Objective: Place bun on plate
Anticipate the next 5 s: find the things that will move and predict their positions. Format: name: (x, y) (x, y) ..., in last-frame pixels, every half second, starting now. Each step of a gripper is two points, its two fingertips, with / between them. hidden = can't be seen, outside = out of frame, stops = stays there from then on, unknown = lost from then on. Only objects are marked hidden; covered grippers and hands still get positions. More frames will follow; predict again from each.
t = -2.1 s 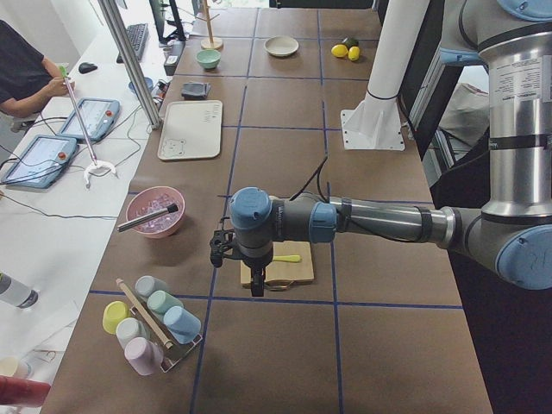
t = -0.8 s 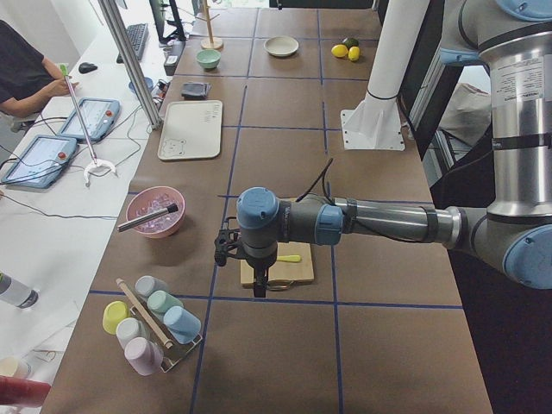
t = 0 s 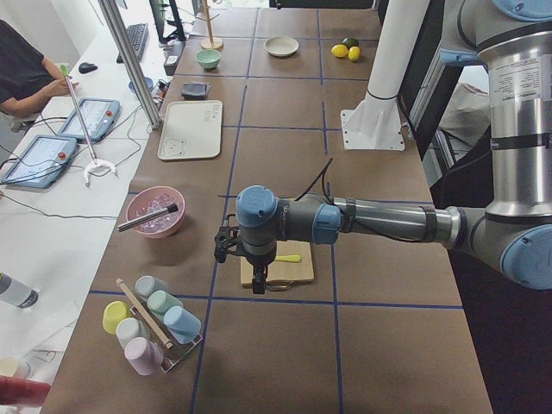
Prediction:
cream round plate: (281, 46) (281, 46) (281, 46) (281, 46) (281, 46) (281, 46) (276, 49) (271, 53) (270, 68) (272, 93) (275, 119)
robot's right gripper: (278, 10)/(277, 4) (275, 17)/(275, 11) (274, 29)/(274, 23) (278, 35)/(278, 30) (280, 41)/(280, 35) (280, 42)/(281, 39) (278, 42)/(278, 42) (272, 42)/(272, 42) (267, 57)/(267, 57) (270, 87)/(271, 87) (279, 107)/(279, 107)

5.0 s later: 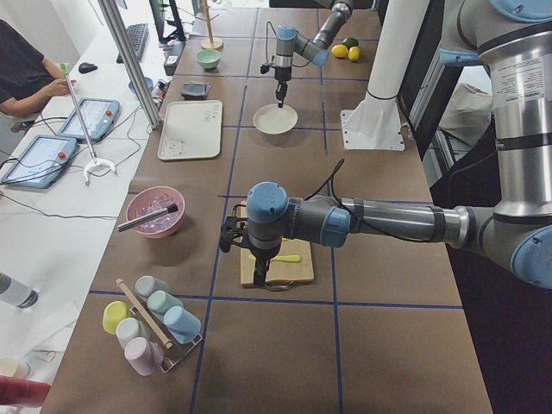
small white bun: hidden hidden hidden hidden (275, 204) (275, 204) (275, 204) (275, 204) (275, 204) (276, 198) (278, 161)
robot's left gripper: (261, 280)/(267, 251) (261, 280)/(267, 250) (262, 273)/(268, 244) (262, 242)/(269, 215) (268, 212)/(277, 190) (266, 205)/(276, 187) (266, 211)/(274, 193) (266, 213)/(274, 196) (268, 211)/(274, 200) (271, 204)/(273, 200) (271, 159)/(272, 155)
robot's right gripper: (278, 107)/(279, 107) (281, 110)/(281, 110) (278, 105)/(281, 102) (269, 79)/(274, 74) (274, 51)/(276, 46) (279, 33)/(279, 28) stops

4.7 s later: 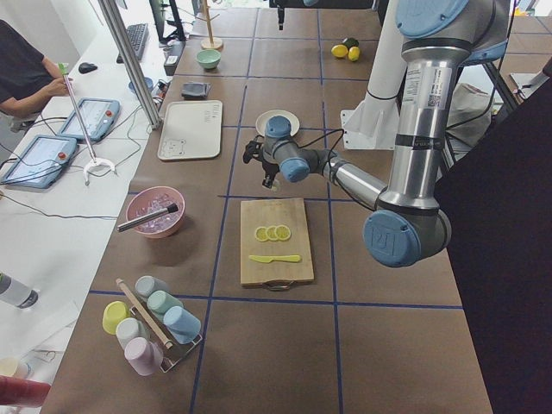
small white bun: (273, 185) (281, 144) (284, 127) stops
robot's left gripper: (269, 191)/(271, 187) (279, 139)/(279, 135) (279, 123)/(279, 119) (279, 127)/(279, 124) (280, 129)/(279, 123) (280, 129)/(280, 118) (278, 125)/(280, 111) (269, 153)/(276, 137) (253, 198)/(265, 179) (236, 261)/(251, 236) (246, 287)/(256, 258)
robot's right gripper: (280, 30)/(279, 25) (280, 30)/(279, 25) (280, 31)/(280, 25) (280, 31)/(280, 25) (280, 31)/(279, 25) (280, 31)/(279, 25) (279, 30)/(279, 24) (279, 20)/(278, 13) (282, 13)/(279, 7) stops

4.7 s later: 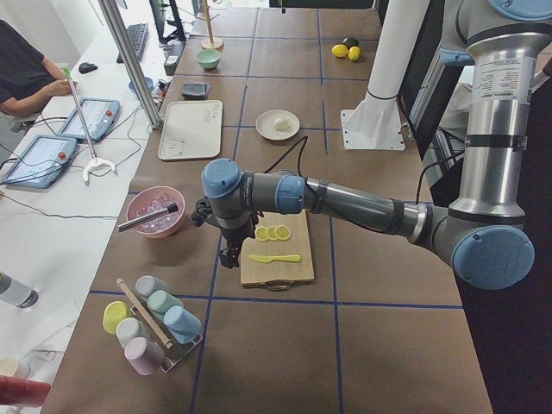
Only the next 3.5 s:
robot's left gripper: (240, 276)/(254, 249) (249, 290)/(258, 261) (251, 291)/(260, 262) (252, 294)/(261, 265) (244, 293)/(253, 264) (240, 295)/(248, 265) (236, 296)/(244, 267) (233, 292)/(242, 263)

